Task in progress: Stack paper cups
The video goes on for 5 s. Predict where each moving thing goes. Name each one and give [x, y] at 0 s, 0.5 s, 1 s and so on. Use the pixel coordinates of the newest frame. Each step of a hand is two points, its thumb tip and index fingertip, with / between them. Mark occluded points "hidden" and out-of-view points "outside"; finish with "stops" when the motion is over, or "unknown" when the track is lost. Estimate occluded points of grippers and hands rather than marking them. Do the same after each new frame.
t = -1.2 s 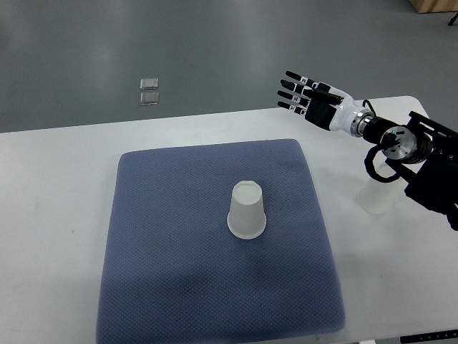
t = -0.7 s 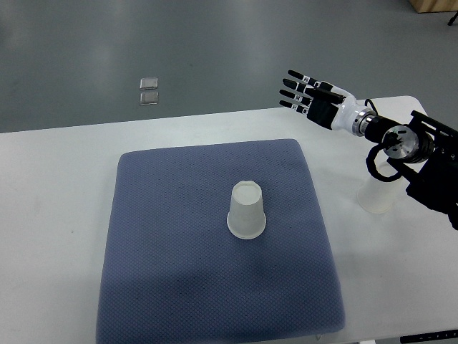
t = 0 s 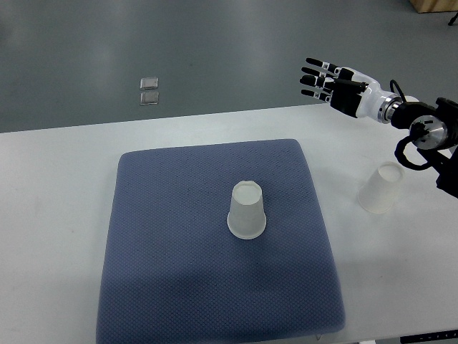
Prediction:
white paper cup: [380, 188] [380, 188] [380, 188] [376, 183] [371, 177] [371, 178] [371, 178] [370, 178] [363, 159] [318, 149] [260, 150]
five-fingered robot hand: [329, 80]/[306, 60] [360, 115]/[336, 81] [385, 157]/[356, 115] [391, 177]/[360, 138] [393, 191]/[364, 153] [381, 193]/[352, 154] [373, 191]/[347, 157] [371, 187]/[351, 166] [363, 165]/[347, 149] [319, 154]/[301, 142] [265, 156]/[241, 145]

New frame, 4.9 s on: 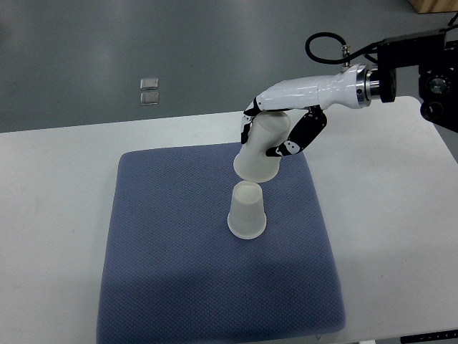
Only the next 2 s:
white paper cup: [261, 147] [255, 162] [250, 177] [248, 192] [245, 206]
five-fingered robot hand: [266, 153]/[242, 142] [260, 168]/[236, 158] [253, 183]/[230, 174] [257, 170]/[225, 140] [260, 157]/[221, 106]

